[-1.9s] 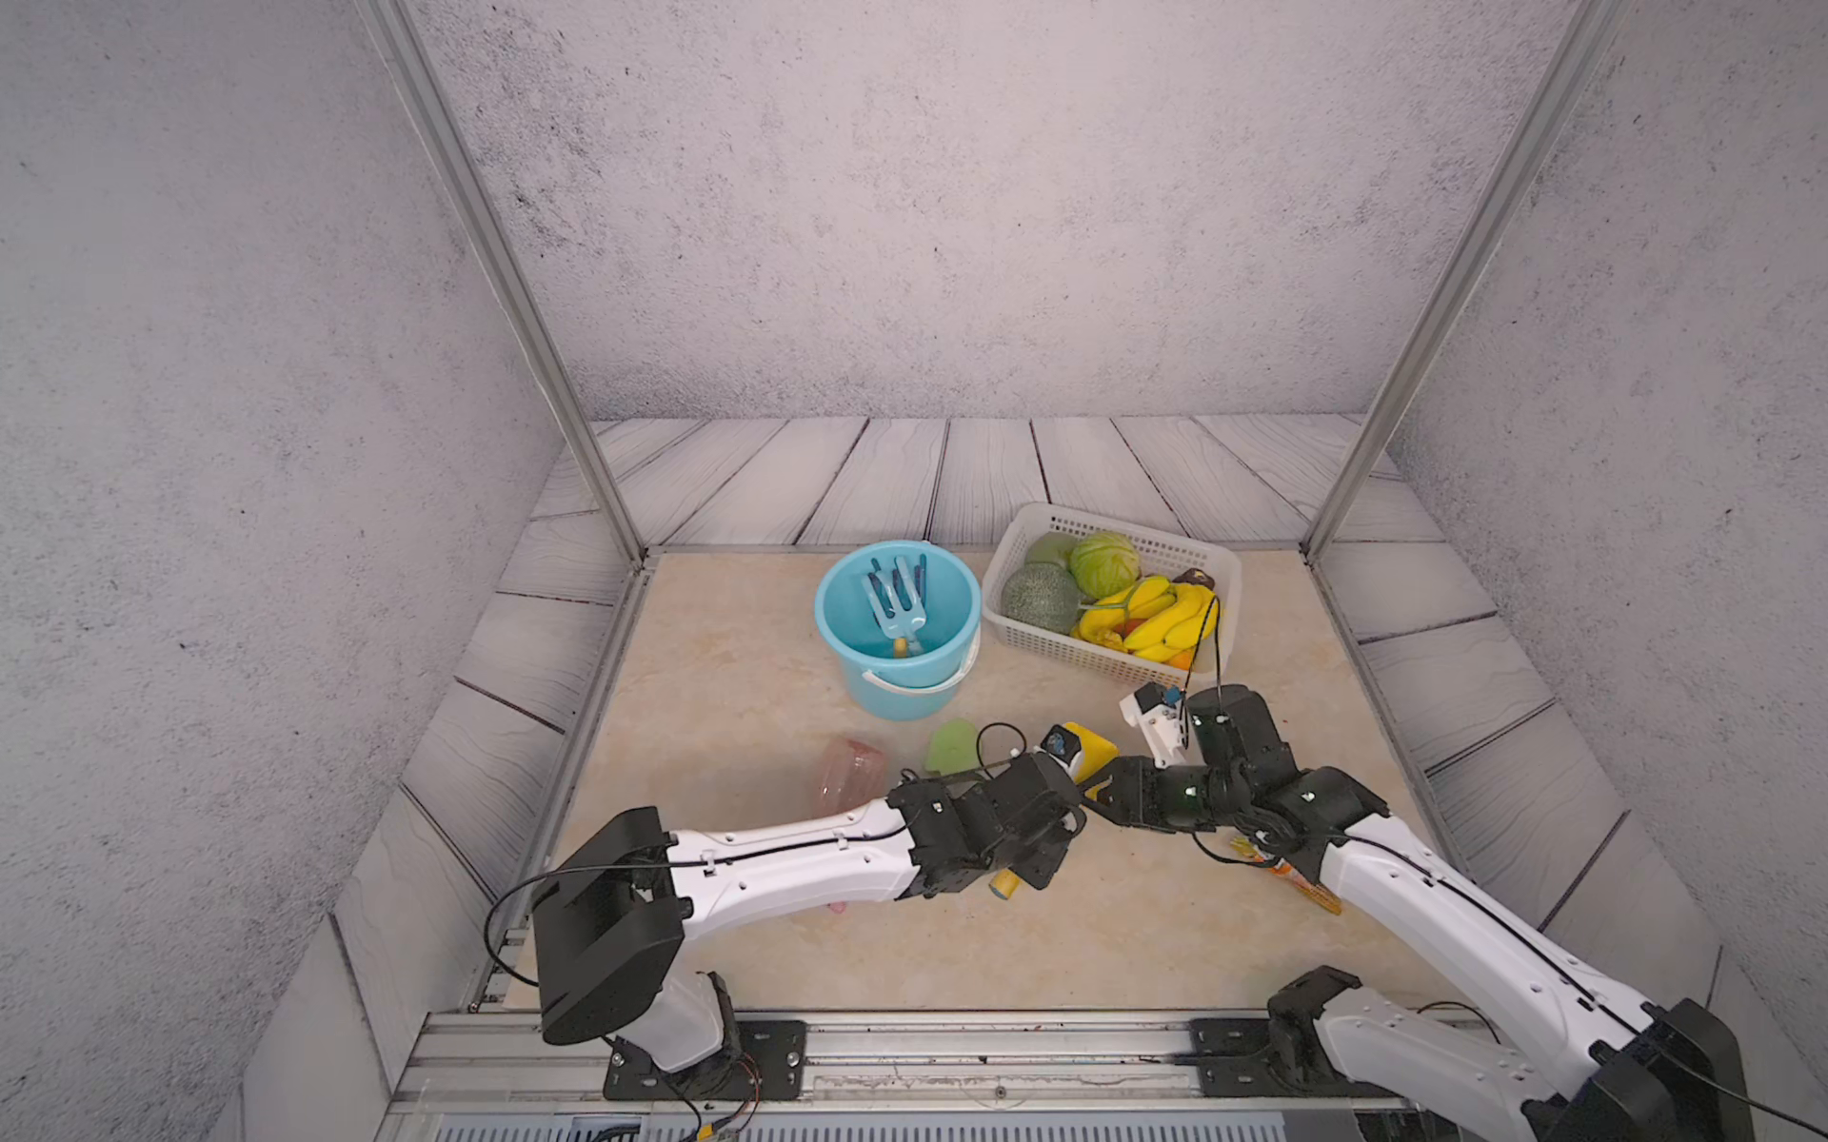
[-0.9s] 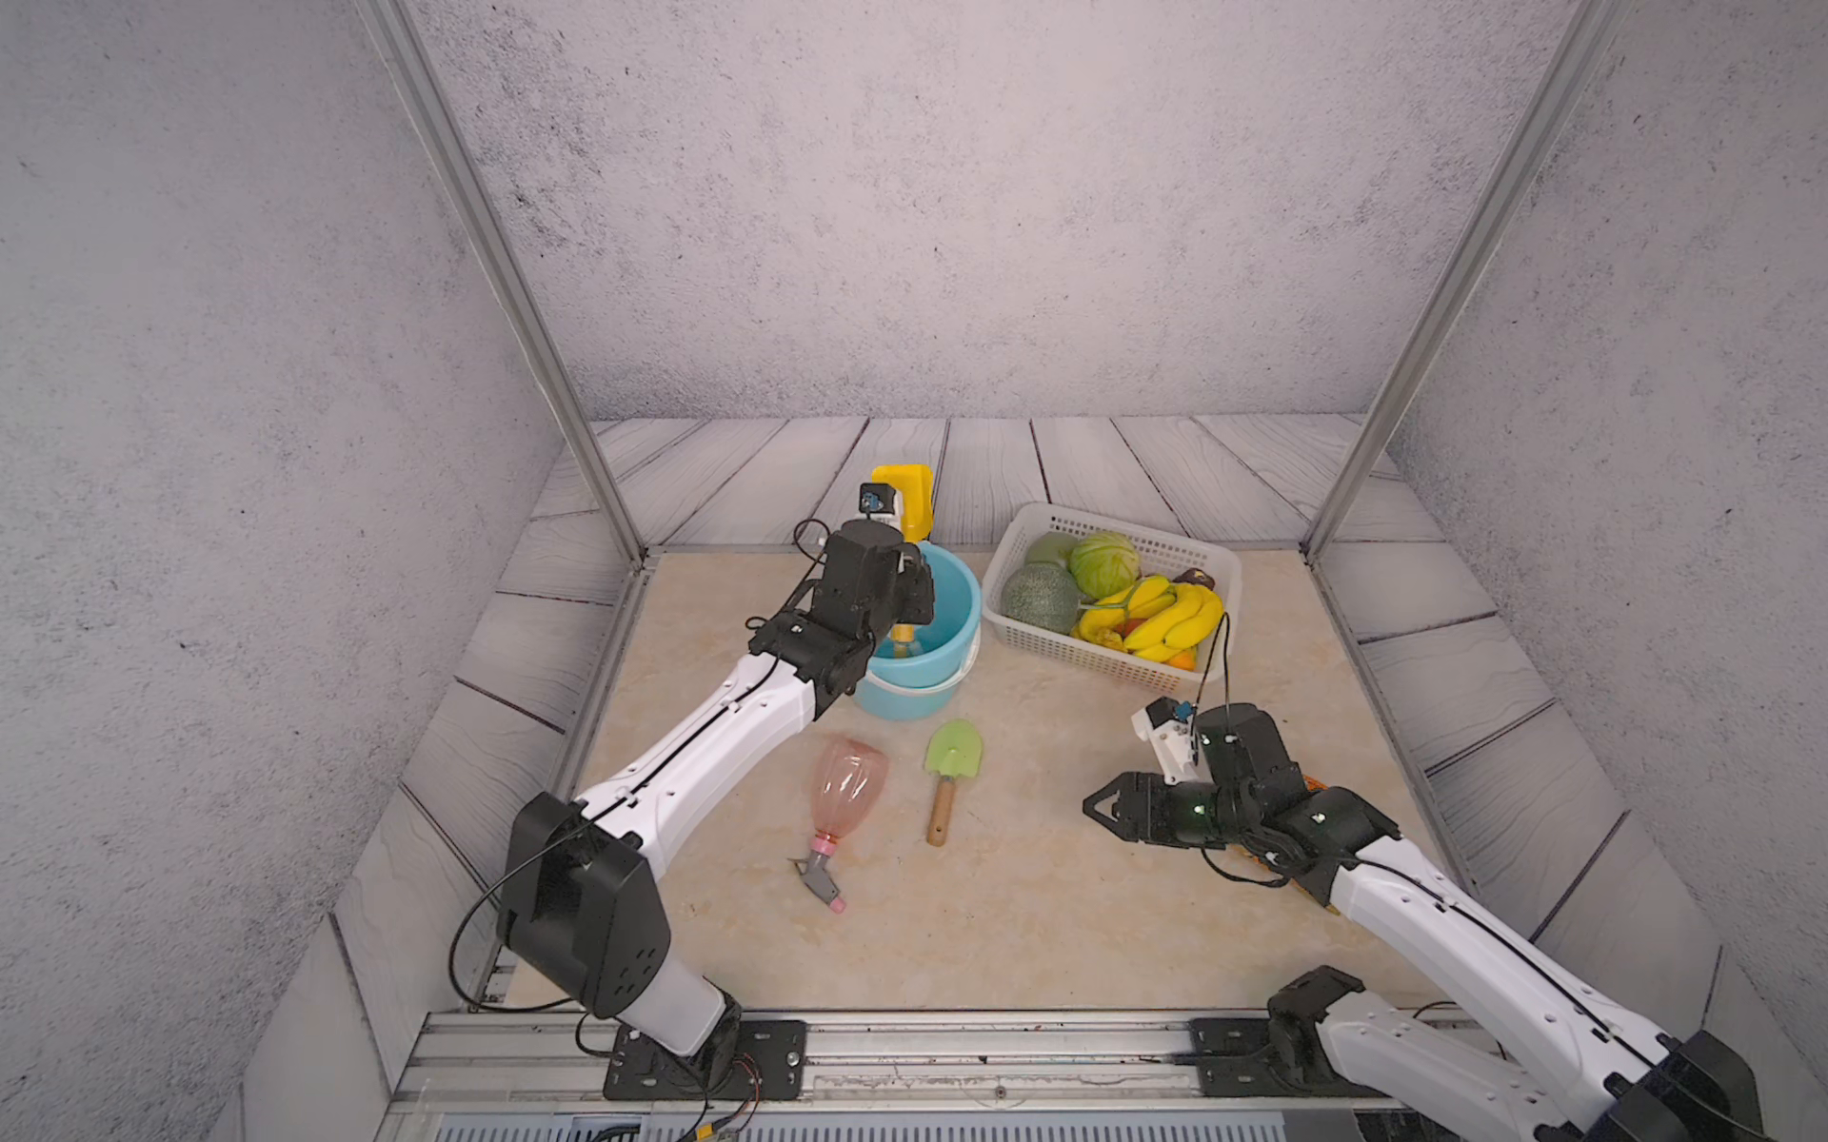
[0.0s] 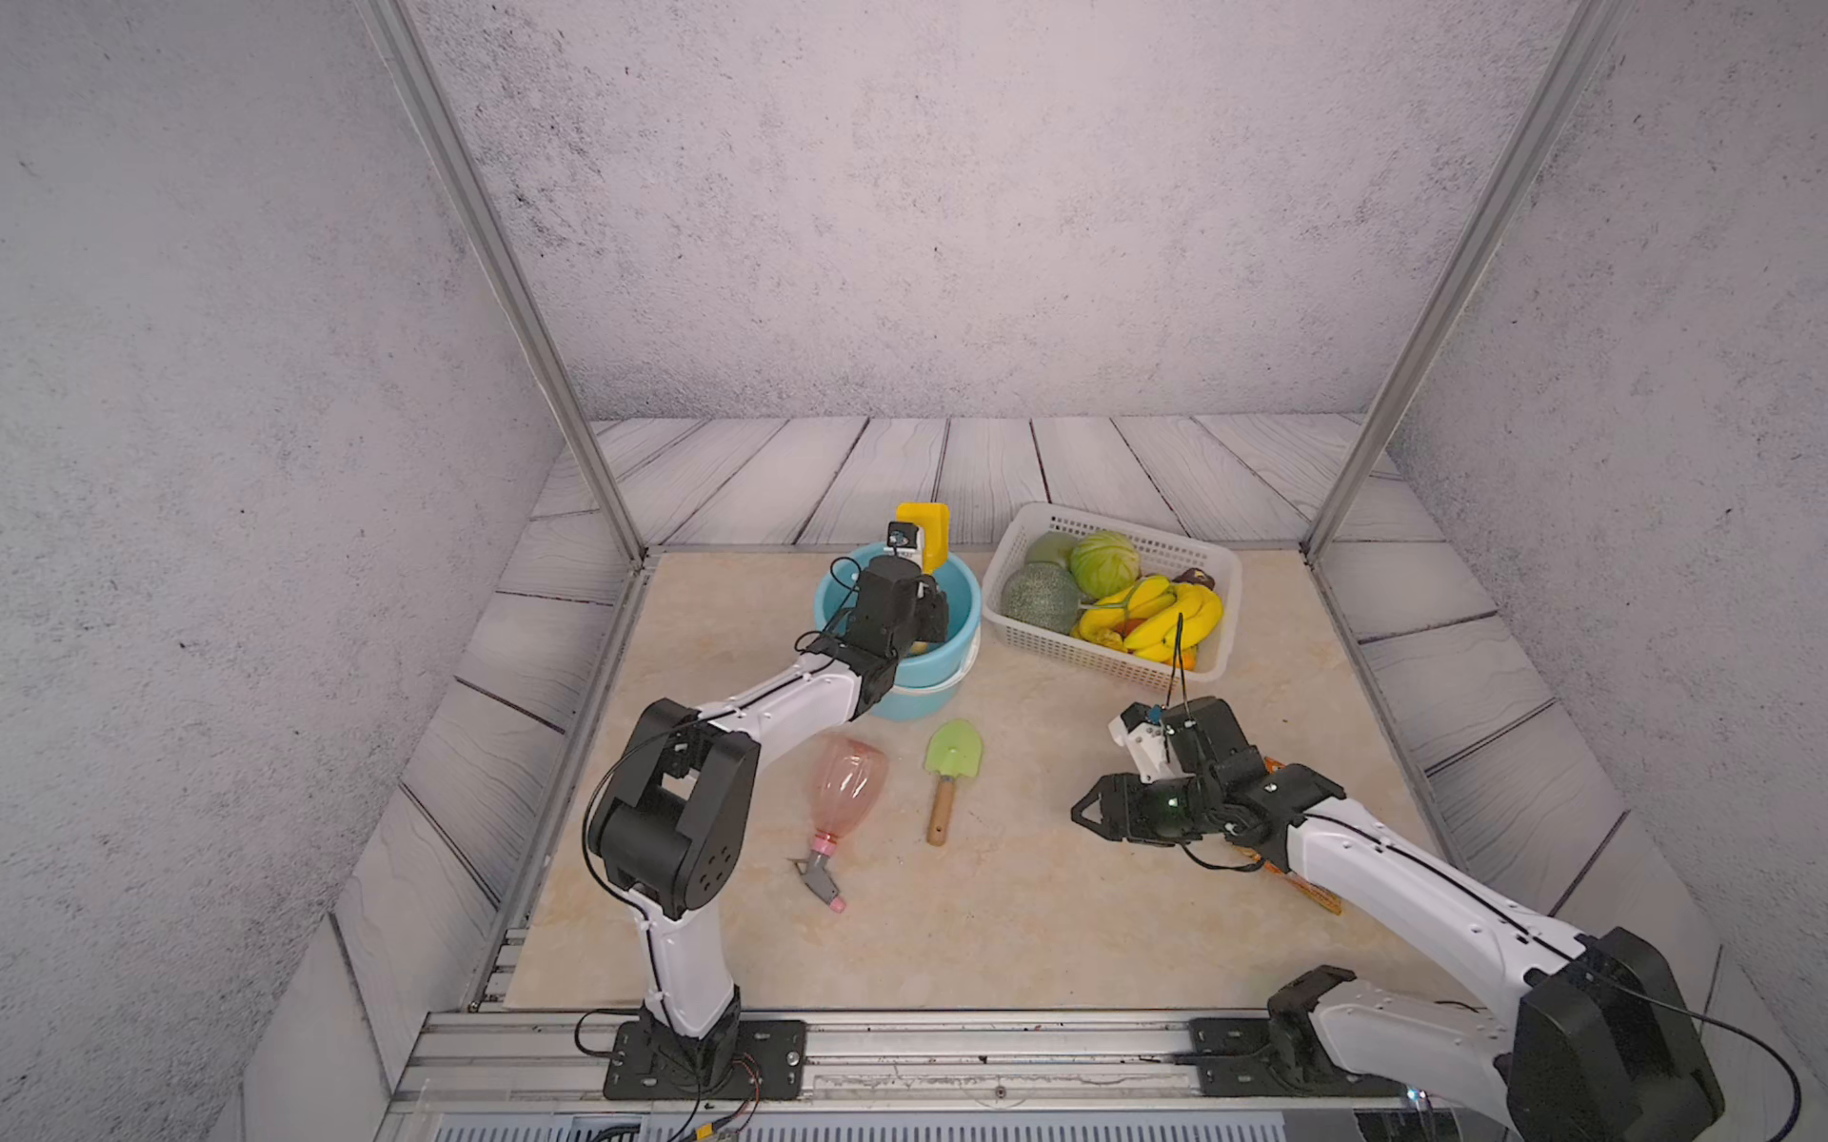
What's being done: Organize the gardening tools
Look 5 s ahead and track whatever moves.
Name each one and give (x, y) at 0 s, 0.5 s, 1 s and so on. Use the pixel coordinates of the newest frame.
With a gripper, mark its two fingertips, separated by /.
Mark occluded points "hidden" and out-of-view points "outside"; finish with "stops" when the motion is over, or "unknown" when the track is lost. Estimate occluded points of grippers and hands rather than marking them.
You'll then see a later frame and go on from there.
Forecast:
green trowel with wooden handle: (948, 774) (948, 774) (948, 774) (948, 774) (948, 774) (948, 774) (948, 774) (948, 774) (1016, 769) (1063, 772) (1074, 767)
robot's left gripper: (921, 585)/(934, 586) (909, 587)/(942, 590) (886, 597)/(930, 599) (918, 777)/(963, 789) (920, 807)/(965, 818) (926, 812)/(960, 821) (935, 813)/(956, 818) (946, 816)/(963, 820) (988, 803)/(1007, 810) (1033, 819)/(1051, 830) (1042, 822)/(1060, 833)
robot's right gripper: (1072, 811)/(1100, 817) (1072, 810)/(1101, 816) (1074, 802)/(1104, 808) (1084, 807)/(1115, 814) (1089, 824)/(1120, 832) (1089, 825)/(1119, 834) (1088, 824)/(1119, 832) (1088, 824)/(1118, 832) (1076, 810)/(1104, 819) (1068, 767)/(1093, 775) (1076, 757)/(1078, 757)

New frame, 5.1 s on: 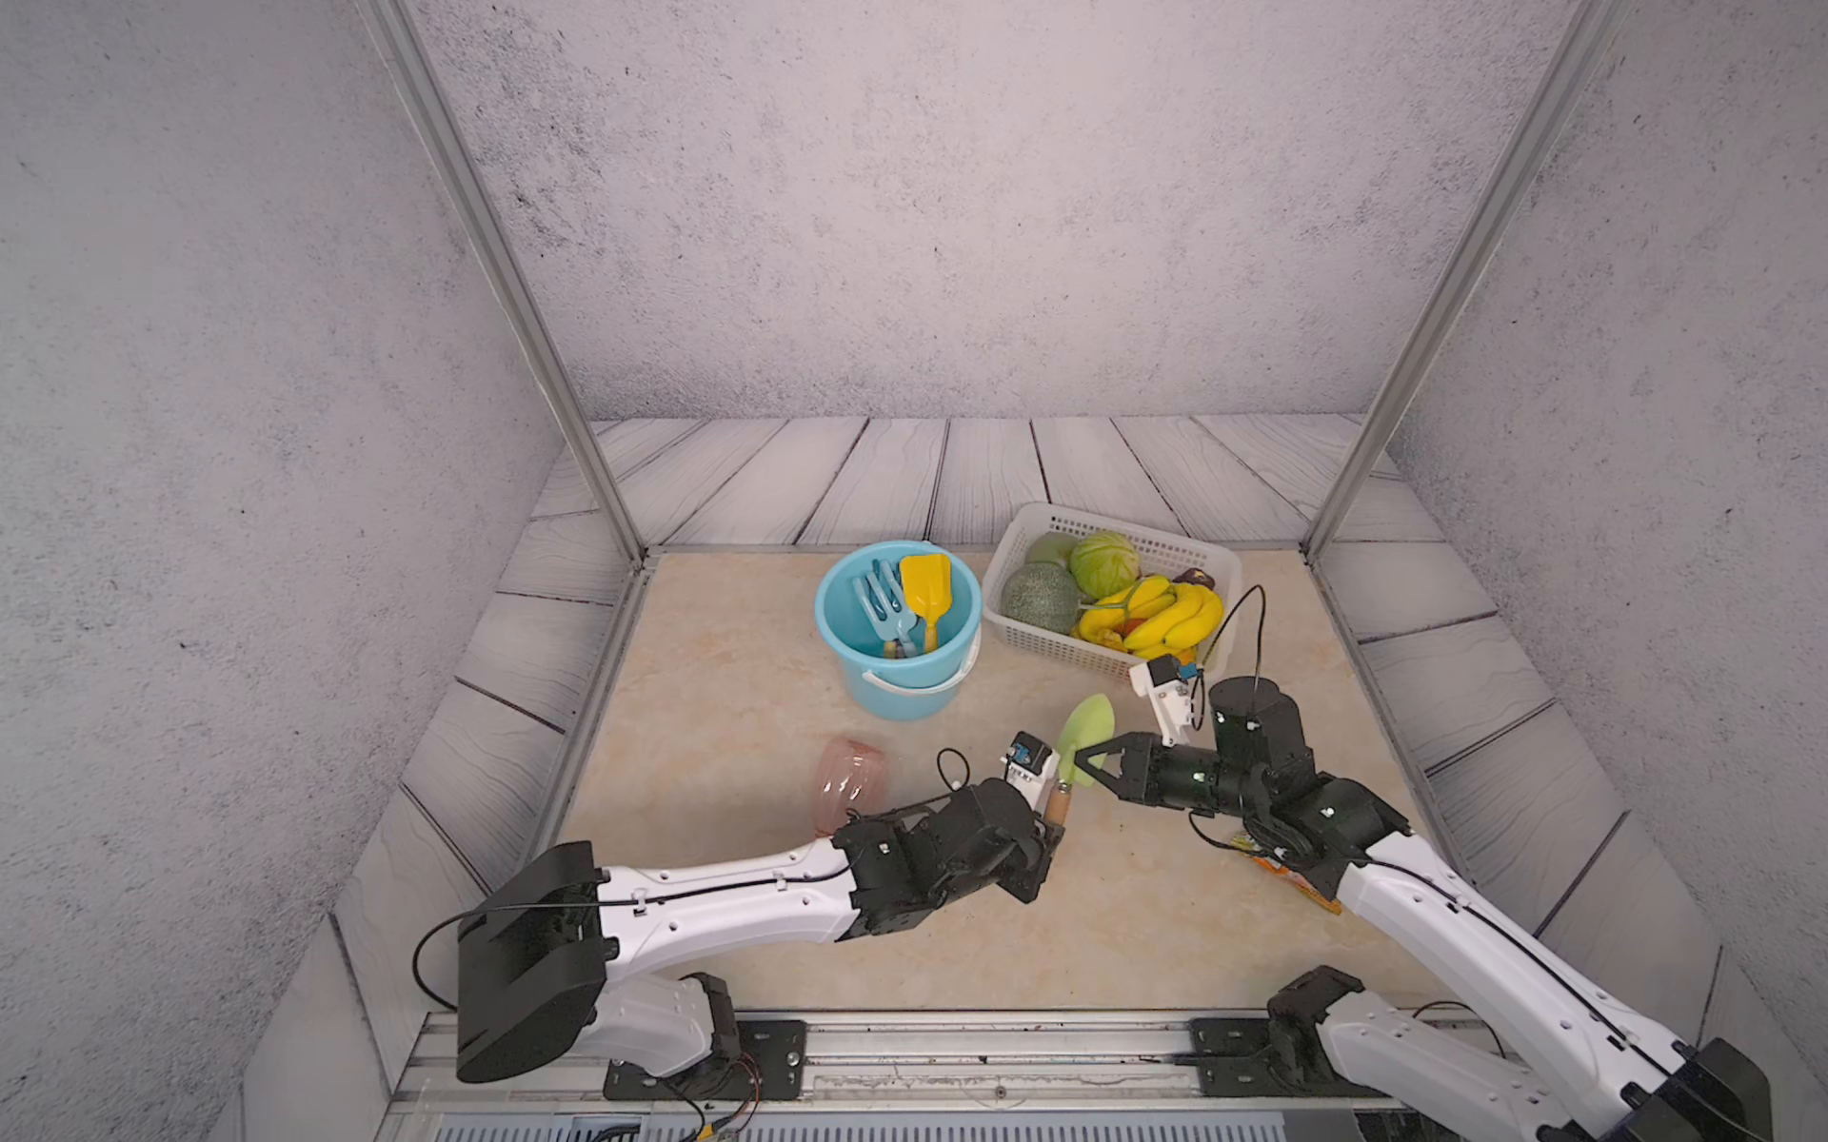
green trowel with wooden handle: (1074, 765) (1077, 769) (1073, 768) (1041, 737) (980, 679) (900, 545) (905, 565) (918, 613) stops
robot's left gripper: (1040, 820)/(1062, 833) (1044, 795)/(1074, 814) (1063, 798)/(1086, 813) (1064, 799)/(1080, 808) (976, 706)/(993, 712) (893, 576)/(911, 576) (895, 592)/(911, 593) (875, 599)/(915, 601) (822, 626)/(879, 624) (775, 814)/(830, 799) (778, 852)/(837, 831)
robot's right gripper: (1078, 756)/(1079, 757) (1077, 762)/(1078, 763) (1076, 767)/(1078, 768) (1073, 767)/(1079, 768) (1083, 765)/(1106, 768) (1081, 780)/(1105, 784) (1079, 781)/(1105, 785) (1087, 776)/(1114, 782) (1085, 777)/(1112, 784) stops

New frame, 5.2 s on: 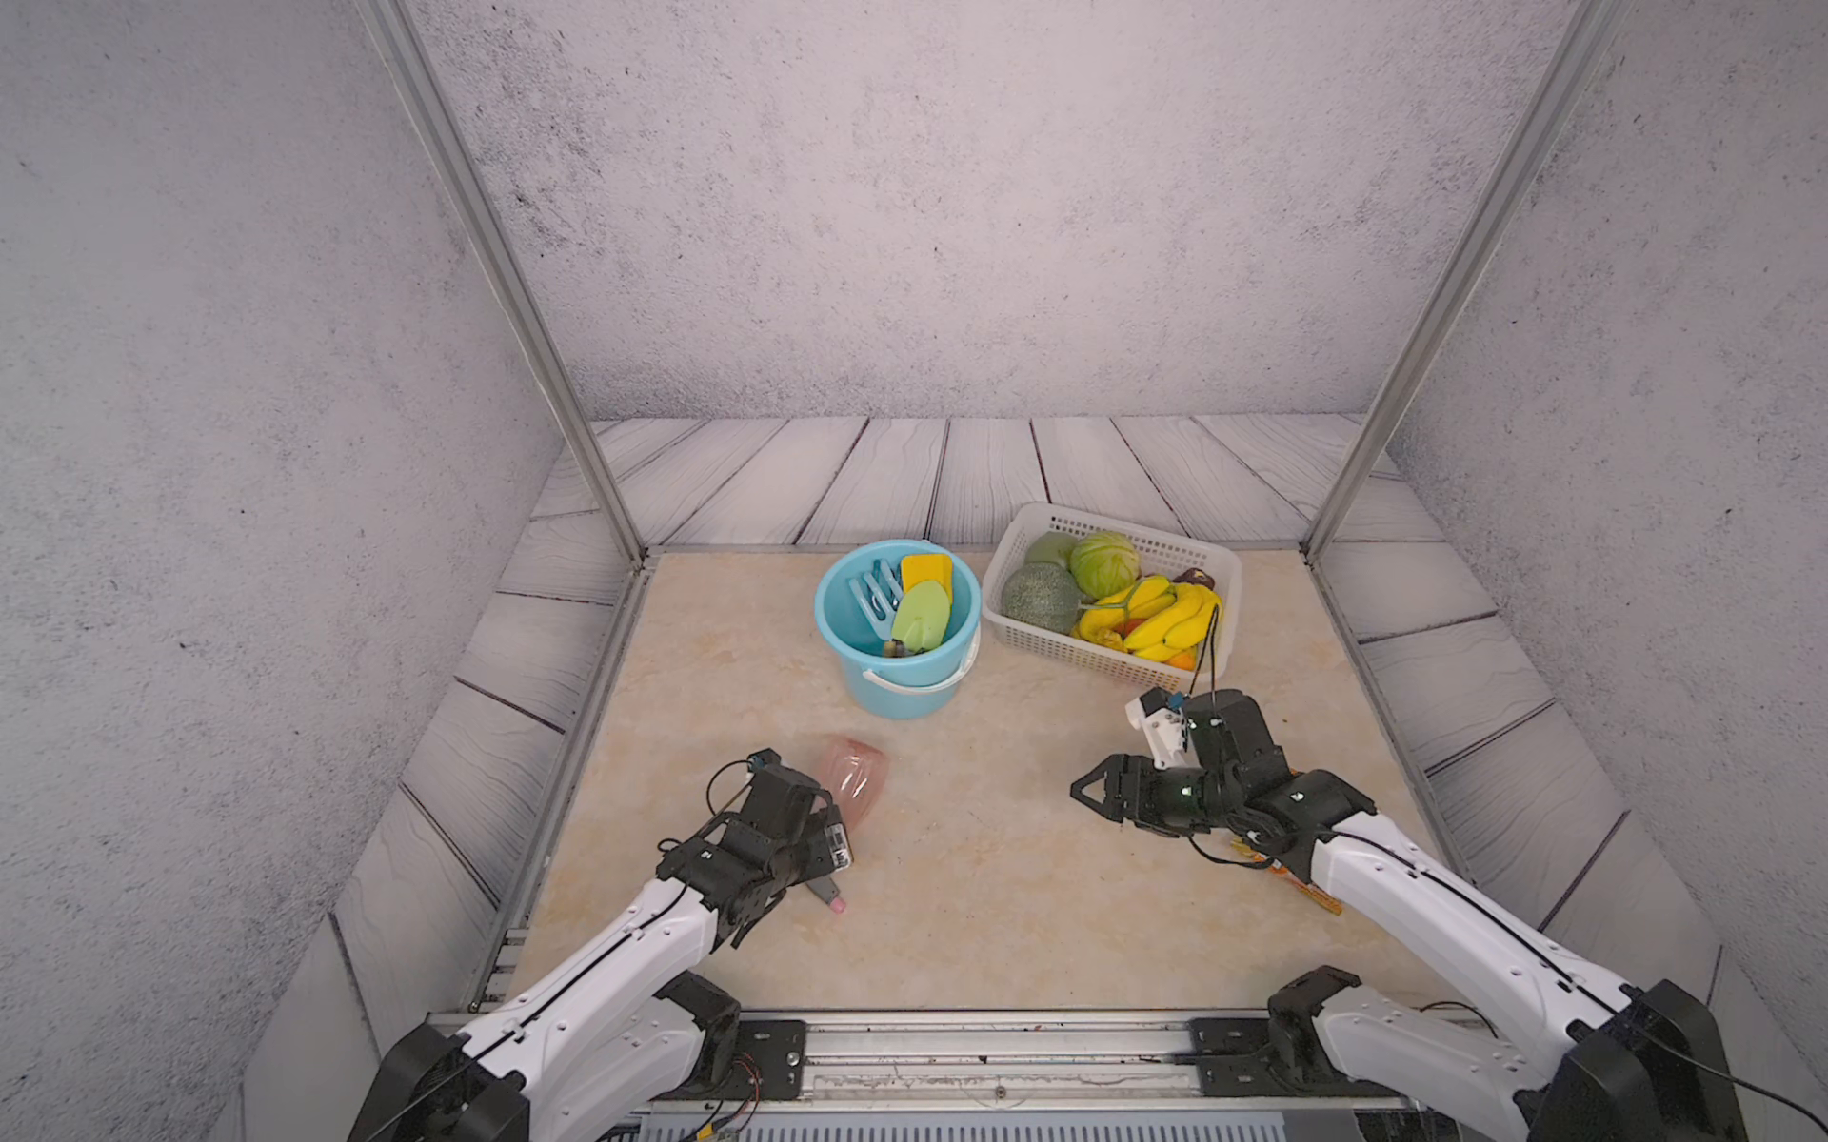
pink spray bottle: (840, 814) (834, 807) (828, 805) (828, 805) (816, 781) (835, 722) (888, 670) (923, 653) (948, 646) stops
robot's left gripper: (786, 851)/(844, 832) (796, 856)/(851, 844) (818, 848)/(855, 844) (827, 846)/(850, 843) (824, 830)/(846, 822) (847, 760)/(867, 749) (909, 710)/(929, 699) (951, 692)/(971, 682) (973, 694)/(993, 683) stops
robot's right gripper: (1072, 788)/(1105, 800) (1068, 788)/(1099, 800) (1068, 790)/(1099, 802) (1068, 790)/(1098, 802) (1057, 791)/(1087, 803) (1008, 776)/(1034, 771) (983, 746)/(1007, 728) (968, 748)/(993, 726) (975, 734)/(996, 718) stops

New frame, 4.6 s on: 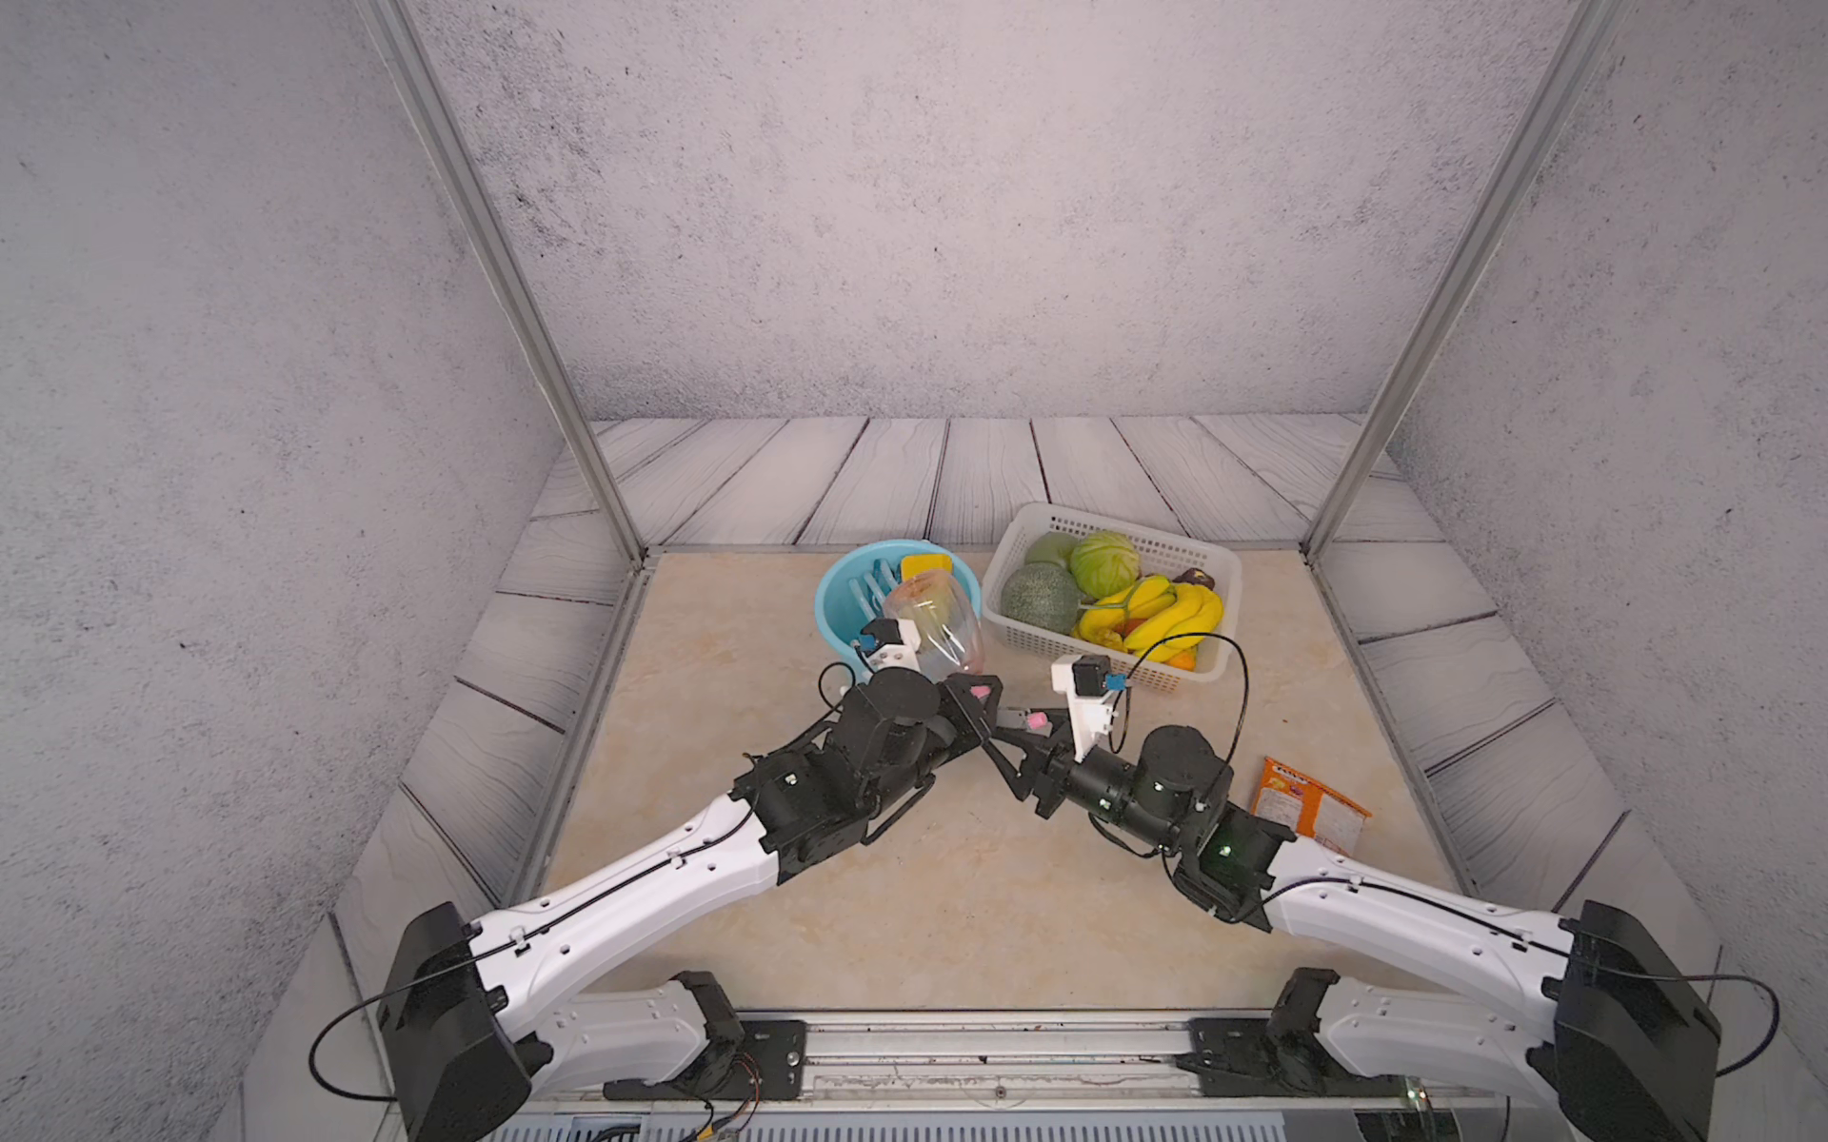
pink spray bottle: (954, 648) (957, 651) (964, 659) (986, 686) (1012, 719) (1029, 767) (1016, 807) (997, 822) (984, 831) stops
robot's left gripper: (979, 694)/(997, 683) (985, 700)/(1003, 689) (985, 703)/(1005, 690) (938, 714)/(982, 692) (871, 726)/(932, 729) (895, 724)/(955, 759) (947, 748)/(990, 808) (990, 765)/(1020, 842) (984, 783)/(1009, 860) (979, 791)/(1004, 870) (1001, 813)/(1014, 859)
robot's right gripper: (975, 728)/(995, 712) (979, 725)/(996, 712) (986, 722)/(996, 715) (1002, 729)/(1014, 723) (1045, 768)/(1059, 761) (1065, 808)/(1078, 801) (1060, 833)/(1072, 825) (1044, 847)/(1055, 839) (1031, 853)/(1042, 846) stops

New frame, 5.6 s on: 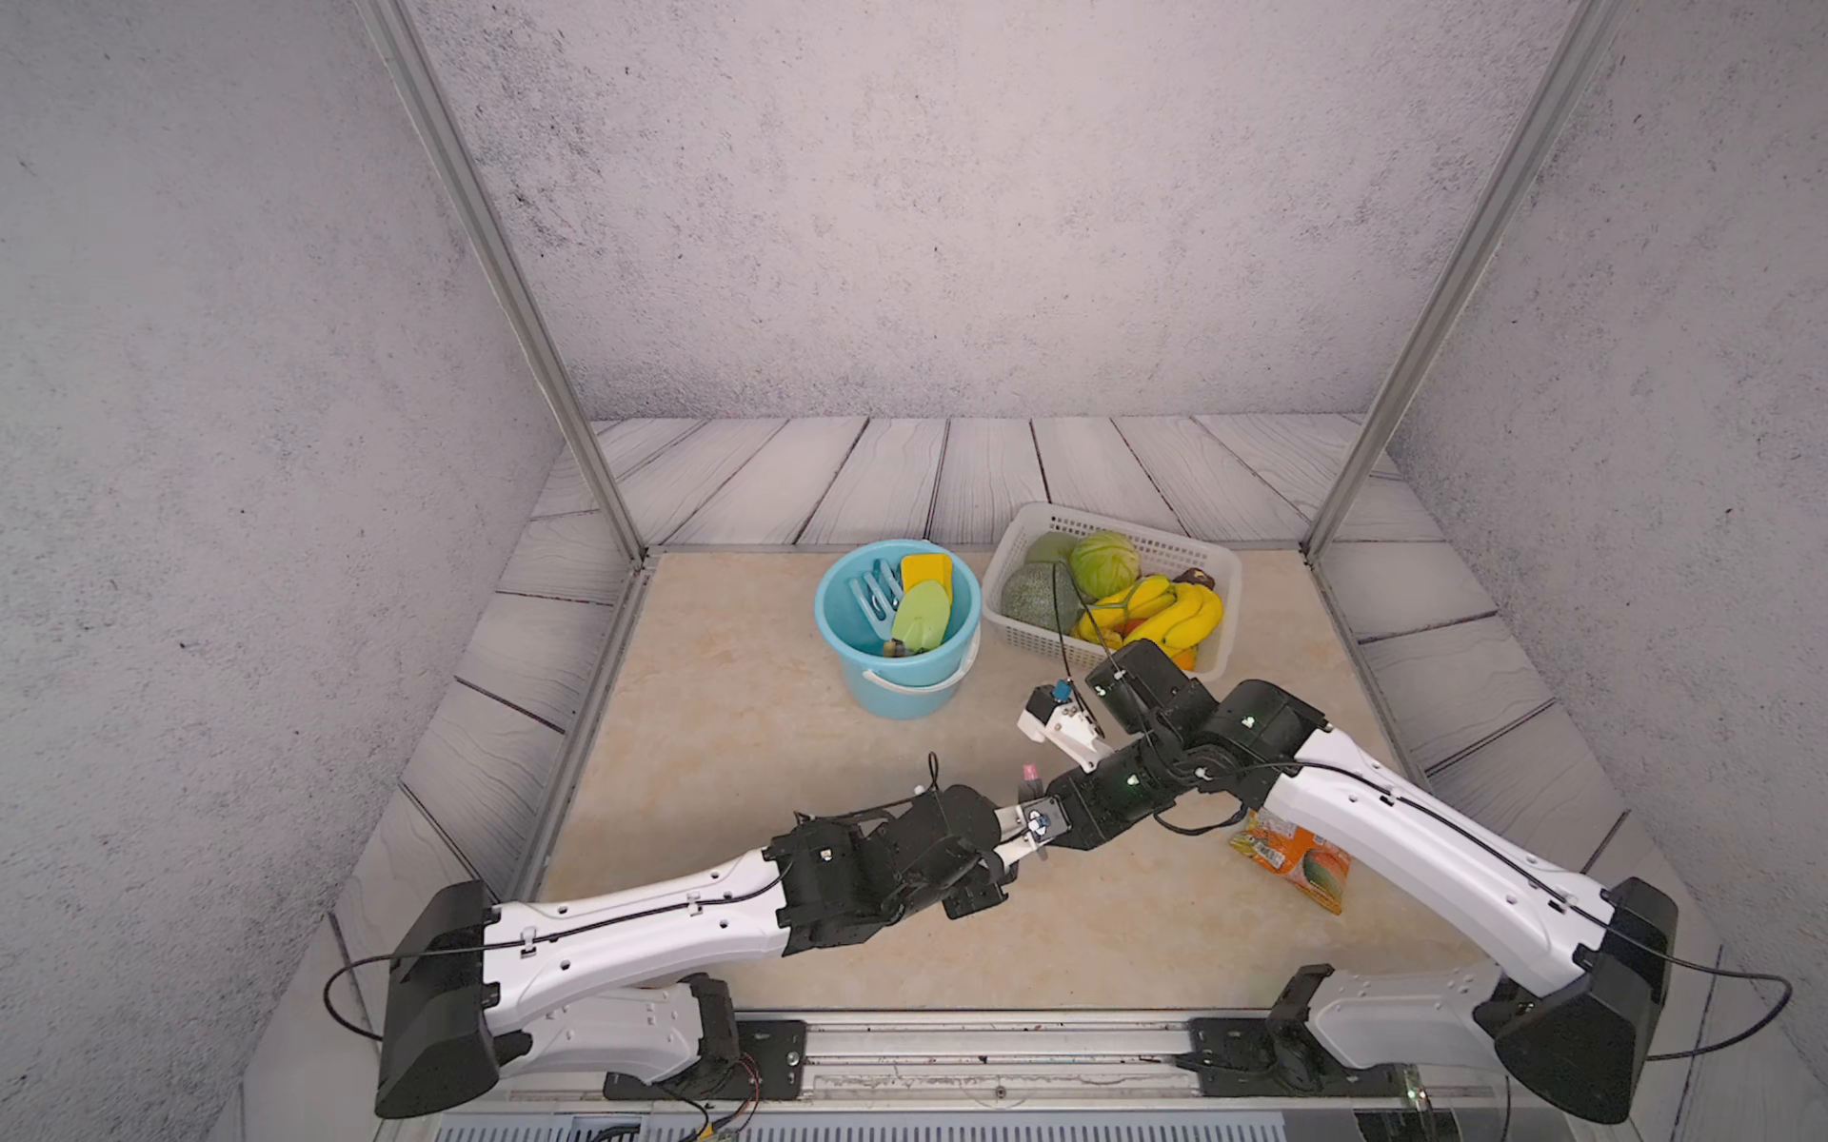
pink spray bottle: (977, 837) (936, 810) (900, 787) (888, 785) stops
robot's left gripper: (1004, 816)/(1016, 846) (939, 770)/(961, 790) (895, 747)/(921, 759) (878, 741)/(905, 747) (873, 743)/(900, 748) (870, 741)/(896, 744) (866, 744)/(892, 745) (837, 750)/(903, 754) (814, 764)/(890, 768) (795, 751)/(877, 754) (724, 717)/(814, 707)
robot's right gripper: (1026, 840)/(1041, 833) (1048, 793)/(1073, 785) (1050, 776)/(1076, 770) (1062, 753)/(1090, 748) (1065, 751)/(1093, 747) (1062, 752)/(1090, 749) (1059, 755)/(1087, 753) (1057, 747)/(1088, 744) (1064, 742)/(1101, 740) (1073, 717)/(1119, 716) (1127, 668)/(1181, 681)

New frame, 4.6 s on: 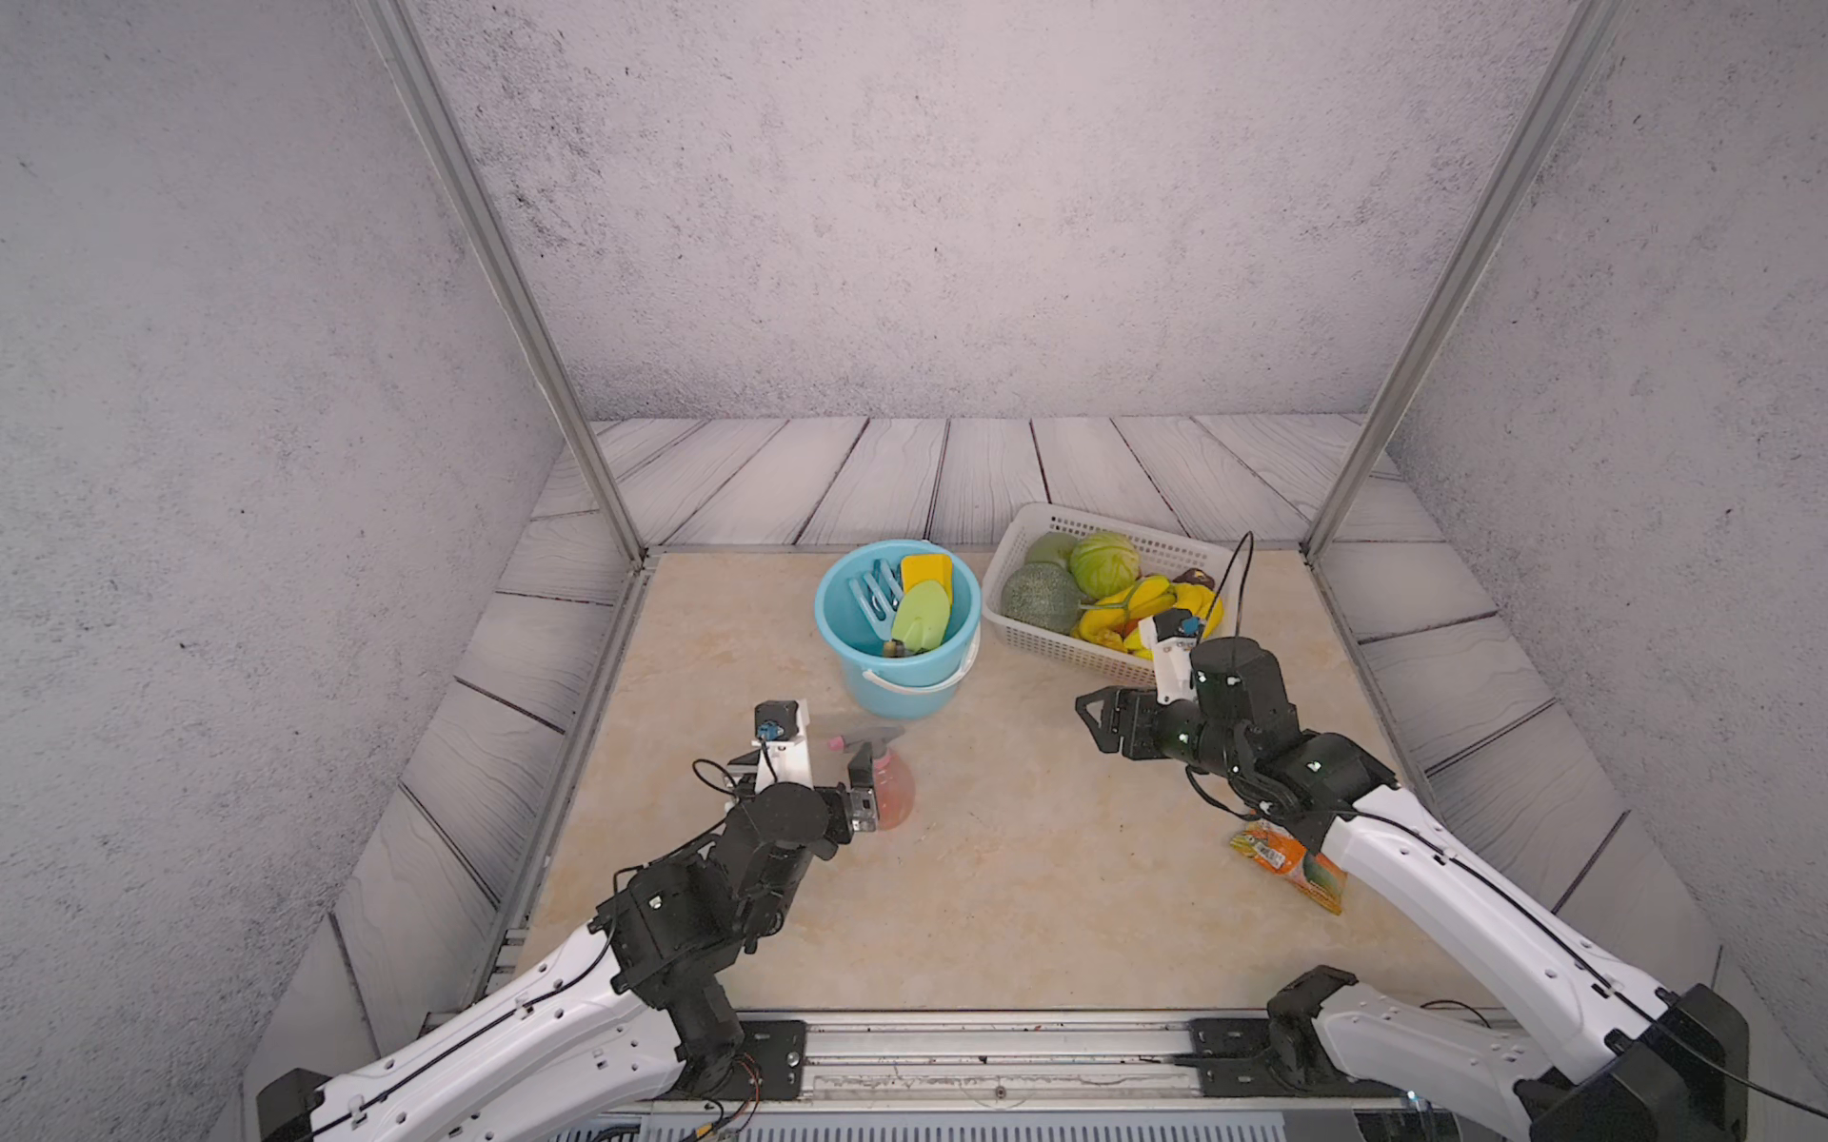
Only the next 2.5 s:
robot's left gripper: (782, 745)/(867, 747) (714, 705)/(803, 693) (674, 688)/(755, 671) (688, 698)/(762, 691) (696, 712)/(767, 707) unknown
robot's right gripper: (1079, 701)/(1128, 702) (1150, 658)/(1207, 675) (1228, 673)/(1309, 697) (1225, 687)/(1303, 705) (1214, 687)/(1289, 700) unknown

